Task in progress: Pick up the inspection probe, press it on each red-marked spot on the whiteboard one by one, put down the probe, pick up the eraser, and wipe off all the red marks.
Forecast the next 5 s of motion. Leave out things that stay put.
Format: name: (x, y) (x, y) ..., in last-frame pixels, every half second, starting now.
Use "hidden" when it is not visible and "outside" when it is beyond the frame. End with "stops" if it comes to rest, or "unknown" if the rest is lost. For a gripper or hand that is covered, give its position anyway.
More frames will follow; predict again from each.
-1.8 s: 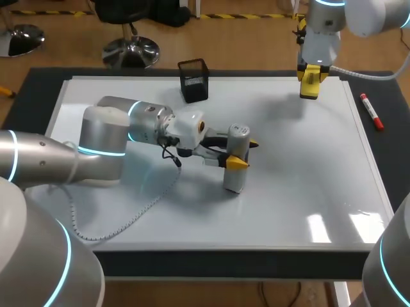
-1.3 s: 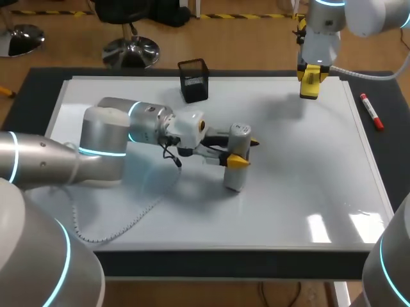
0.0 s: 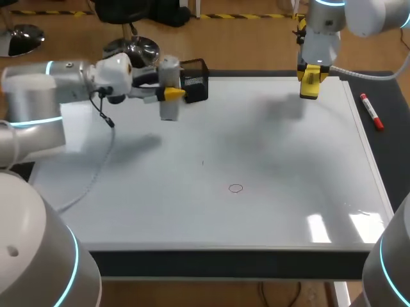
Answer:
grey cylindrical inspection probe: (169, 88) (146, 74) (140, 72) stops
yellow whiteboard eraser: (311, 82) (311, 82) (311, 82) (311, 82) (302, 96) (287, 118) (269, 140) (249, 163) (236, 178) (229, 186) (229, 188)
robot's left gripper: (179, 80) (155, 65) (148, 62) stops
robot's right gripper: (311, 79) (311, 79) (311, 79) (311, 79) (303, 88) (288, 114) (261, 139) (241, 158) (232, 174) (226, 179) (226, 180)

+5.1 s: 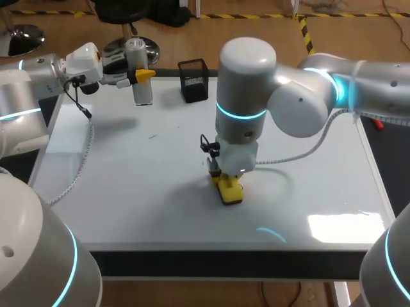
yellow whiteboard eraser: (229, 187) (238, 187) (246, 189) (250, 188) (244, 178) (231, 181) (222, 189) (224, 194) (233, 194) (247, 193) (253, 190)
robot's right gripper: (227, 180) (237, 180) (246, 182) (249, 182) (241, 164) (228, 173) (219, 182) (222, 184) (231, 187) (247, 185) (253, 183)

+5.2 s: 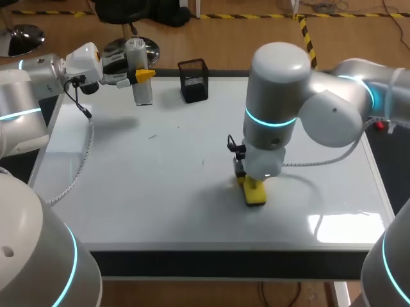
yellow whiteboard eraser: (254, 189) (264, 162) (273, 136) (272, 112) (264, 95) (257, 91) (250, 89) (245, 89) (245, 91) stops
robot's right gripper: (252, 180) (261, 156) (272, 130) (271, 107) (266, 88) (259, 84) (249, 86) (244, 87) (245, 90) (248, 87) (267, 75)

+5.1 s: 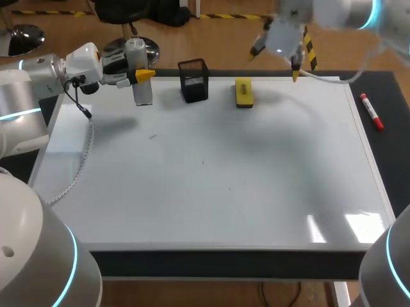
grey cylindrical inspection probe: (139, 72) (139, 72) (139, 72) (139, 72) (139, 72) (141, 62) (152, 45) (171, 29) (180, 34) (189, 39) (192, 43)
robot's left gripper: (147, 62) (147, 62) (147, 62) (147, 62) (147, 62) (148, 55) (160, 32) (181, 19) (194, 19) (199, 29) (200, 34)
robot's right gripper: (271, 72) (295, 51) (318, 42) (335, 41) stops

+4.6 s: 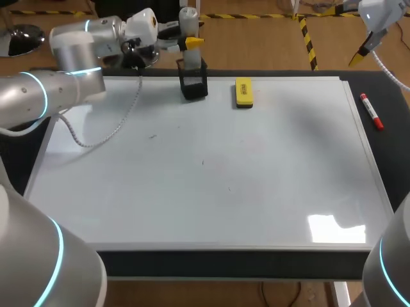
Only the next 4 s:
grey cylindrical inspection probe: (191, 40) (192, 44) (191, 49) (191, 56) (192, 59) (192, 61) (193, 63) stops
robot's left gripper: (199, 31) (201, 36) (200, 40) (200, 47) (201, 50) (201, 53) (201, 54) (201, 50) (194, 43)

